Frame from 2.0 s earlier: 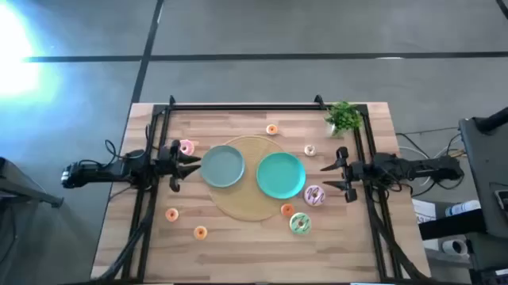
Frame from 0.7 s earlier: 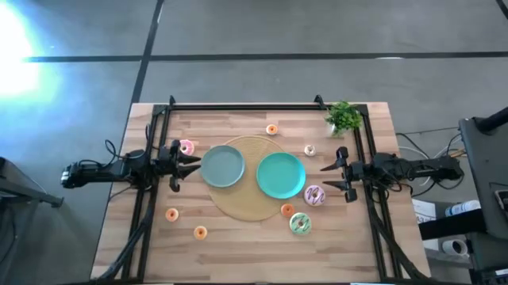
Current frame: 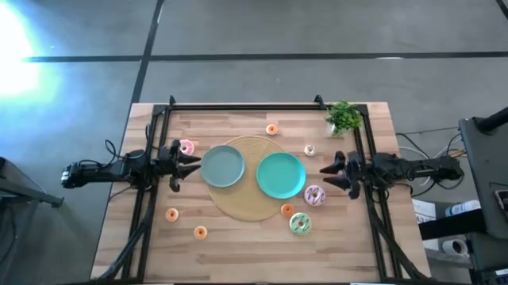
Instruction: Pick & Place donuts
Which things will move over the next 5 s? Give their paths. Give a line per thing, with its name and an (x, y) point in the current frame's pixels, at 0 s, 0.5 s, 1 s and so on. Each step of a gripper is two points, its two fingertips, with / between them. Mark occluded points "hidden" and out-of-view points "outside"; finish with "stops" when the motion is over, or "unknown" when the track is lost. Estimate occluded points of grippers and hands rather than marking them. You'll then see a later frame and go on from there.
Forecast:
robot's left gripper: (201, 162)/(201, 167) (201, 162)/(201, 167) (201, 162)/(201, 167) (201, 162)/(201, 167) (201, 162)/(201, 167) (201, 162)/(201, 167) (201, 162)/(201, 167) (201, 162)/(201, 167) (201, 162)/(201, 167) (201, 162)/(201, 167) (198, 152)/(198, 155)
robot's right gripper: (322, 179)/(319, 173) (317, 165)/(316, 165) (310, 159)/(314, 160) (314, 156)/(323, 158) (311, 155)/(319, 155) (311, 151)/(320, 151) (309, 149)/(313, 149) (310, 149)/(311, 149) (295, 137)/(295, 137) (271, 144)/(271, 144) (243, 153)/(243, 153)

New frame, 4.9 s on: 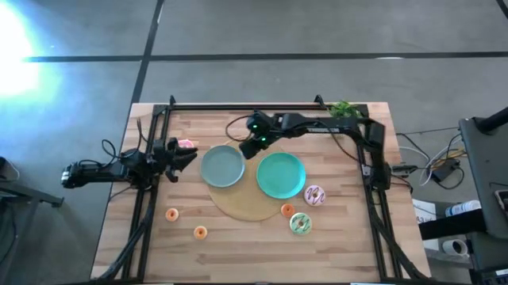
robot's left gripper: (198, 152)/(198, 156) (198, 153)/(198, 156) (198, 153)/(198, 156) (199, 153)/(198, 156) (199, 153)/(198, 156) (199, 153)/(198, 156) (199, 153)/(198, 155) (198, 152)/(197, 152) (198, 145)/(198, 145) (204, 148)/(205, 148) (205, 149)/(205, 148)
robot's right gripper: (248, 151)/(248, 150) (236, 165)/(236, 165) (237, 170)/(240, 167) (246, 153)/(251, 147) (271, 130)/(278, 127) (274, 128)/(279, 125) (270, 130)/(275, 127) (266, 137)/(270, 133) (270, 128)/(274, 125) (277, 128)/(281, 124) (273, 129)/(277, 126)

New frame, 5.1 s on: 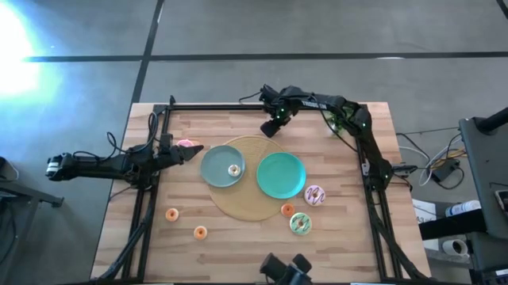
small blue-iced donut: hidden hidden (240, 106) (221, 110) (215, 116) (214, 120) (218, 116) (221, 112) (220, 116) (217, 121) (217, 119)
robot's left gripper: (205, 149)/(205, 148) (205, 149)/(205, 149) (204, 147)/(204, 146) (191, 130)/(187, 128) (206, 134)/(202, 132) (214, 120)/(210, 117) (212, 116)/(207, 114) (219, 117)/(214, 114) (222, 120)/(214, 114) stops
robot's right gripper: (274, 131)/(277, 128) (272, 130)/(272, 129) (252, 109)/(252, 109) (224, 104)/(224, 104) (216, 117)/(216, 117) (219, 116)/(219, 116) (220, 114)/(220, 114) (224, 109)/(224, 109) (225, 111)/(225, 111) (221, 118)/(221, 117) (221, 115)/(221, 115)

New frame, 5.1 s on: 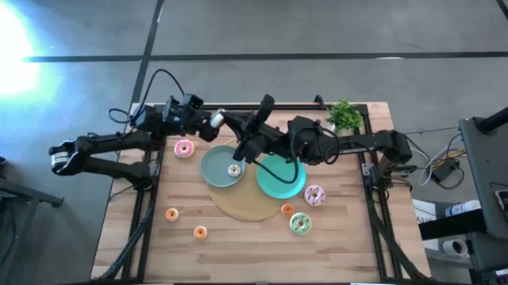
small blue-iced donut: (217, 119) (218, 117) (219, 115) (221, 115) (223, 114) (229, 116) hidden hidden hidden hidden (229, 160)
robot's left gripper: (221, 121)/(210, 114) (221, 119)/(209, 113) (221, 120)/(214, 117) (222, 120)/(216, 118) (223, 121)/(220, 120) (233, 127)/(233, 127) (219, 150)/(219, 150) (227, 162)/(227, 162) (228, 163)/(231, 163) (218, 165)/(221, 167) (188, 196)/(190, 200)
robot's right gripper: (221, 114)/(221, 114) (222, 113)/(222, 113) (223, 111)/(223, 111) (224, 111)/(224, 111) (224, 117)/(227, 110) (243, 113)/(247, 105) (268, 121)/(272, 113) stops

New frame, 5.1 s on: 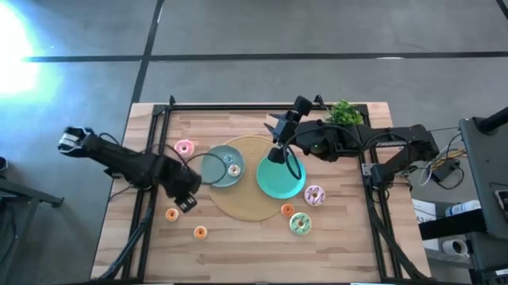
small red-iced donut: (171, 215) (171, 215) hidden hidden (218, 194) (221, 184) (224, 173) (224, 168) (225, 165) (228, 165) (228, 157)
robot's left gripper: (182, 198)/(185, 202) (174, 211)/(178, 214) (173, 217)/(178, 219) (175, 218)/(177, 219) (217, 208)/(217, 208) (220, 180)/(220, 180) (223, 170)/(223, 170) (223, 169)/(223, 169) (224, 164)/(224, 164) (226, 163)/(225, 163) (216, 161)/(216, 163)
robot's right gripper: (266, 123)/(269, 116) (266, 125)/(269, 118) (265, 125)/(269, 118) (265, 125)/(268, 118) (254, 142)/(254, 137) (236, 161)/(234, 152) (234, 166)/(229, 154) (230, 167)/(224, 156) (229, 168)/(223, 157) (229, 164)/(227, 162) (239, 157)/(239, 156)

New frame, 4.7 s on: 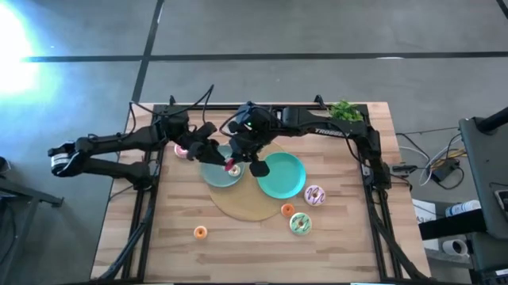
small red-iced donut: (229, 165) (228, 152) (217, 151) (217, 152) hidden hidden (220, 152) stops
small orange donut: (200, 233) (200, 233) (200, 233) (200, 233) (200, 233) (200, 233) (200, 233) (200, 233) (200, 233) (201, 233) (210, 229)
robot's left gripper: (227, 162)/(225, 162) (208, 162)/(208, 164) (199, 168)/(200, 170) (199, 169)/(199, 172) (199, 170)/(200, 173) (200, 176)/(200, 179) (198, 203)/(199, 206) (197, 223)/(198, 227) (197, 226)/(198, 230) (201, 231)/(203, 235) (203, 233)/(203, 233)
robot's right gripper: (232, 164)/(231, 163) (230, 154)/(230, 154) (219, 153)/(219, 153) (218, 155)/(220, 154) (219, 156)/(223, 153) (238, 160)/(241, 154) (249, 173)/(251, 165) (267, 201)/(270, 192) (275, 215)/(279, 206) (275, 213)/(278, 205) (272, 208)/(276, 200)

